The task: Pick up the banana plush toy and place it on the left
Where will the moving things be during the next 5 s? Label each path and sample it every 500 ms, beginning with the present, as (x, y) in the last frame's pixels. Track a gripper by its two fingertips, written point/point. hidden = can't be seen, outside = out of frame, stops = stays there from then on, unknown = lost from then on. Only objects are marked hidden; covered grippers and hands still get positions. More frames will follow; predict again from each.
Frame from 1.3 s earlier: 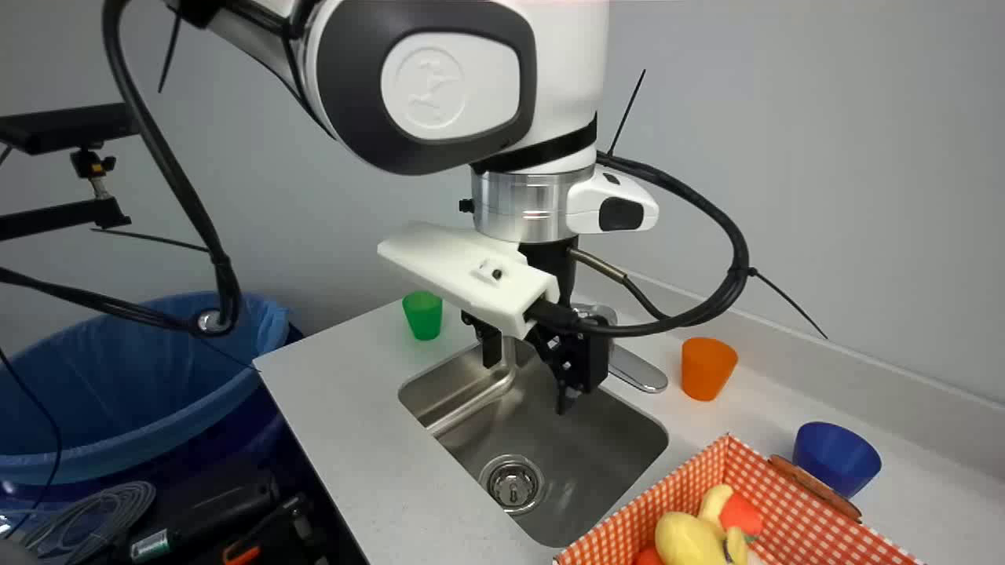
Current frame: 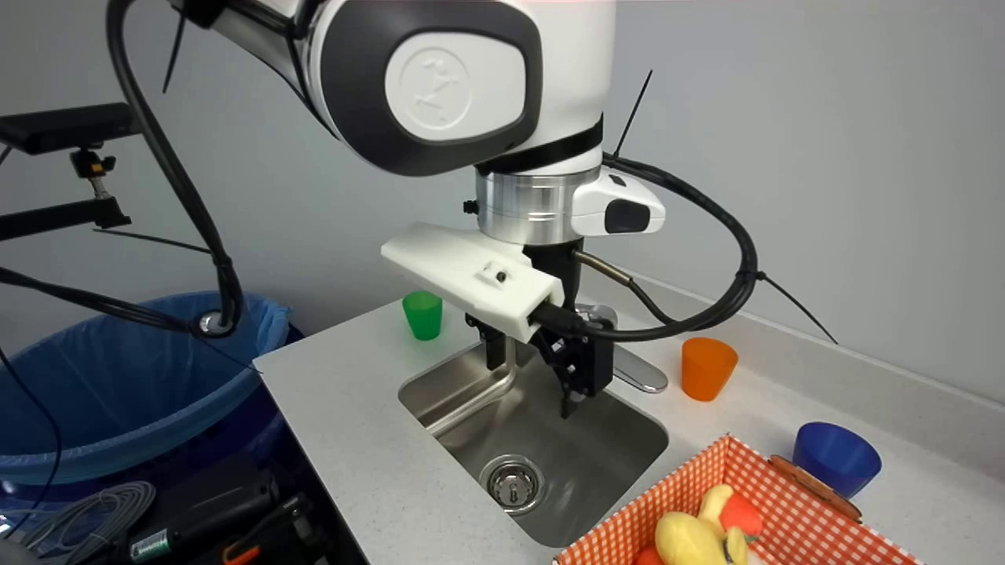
yellow banana plush toy: (700, 537) (700, 537) (700, 537) (700, 538) (700, 538) (700, 523) (688, 498) (593, 419) (496, 416) (444, 452) (441, 471)
orange checkered basket: (738, 526) (738, 526) (738, 526) (738, 526) (738, 526) (738, 526) (733, 523) (702, 505) stops
strawberry plush toy: (738, 515) (738, 515) (738, 515) hidden hidden hidden (731, 514) (681, 480) stops
round red plush fruit: (655, 562) (655, 562) (655, 562) (655, 562) (655, 562) (656, 561) (654, 559) (638, 549) stops
black two-finger robot gripper: (493, 369)/(565, 416) (528, 387)/(606, 445) (609, 441)/(696, 526) (644, 487)/(711, 544) (678, 534)/(726, 562) (683, 512)/(719, 528) (676, 481)/(701, 486) (584, 406)/(605, 406) (486, 405)/(504, 403) (430, 439)/(449, 435) (419, 447)/(446, 445)

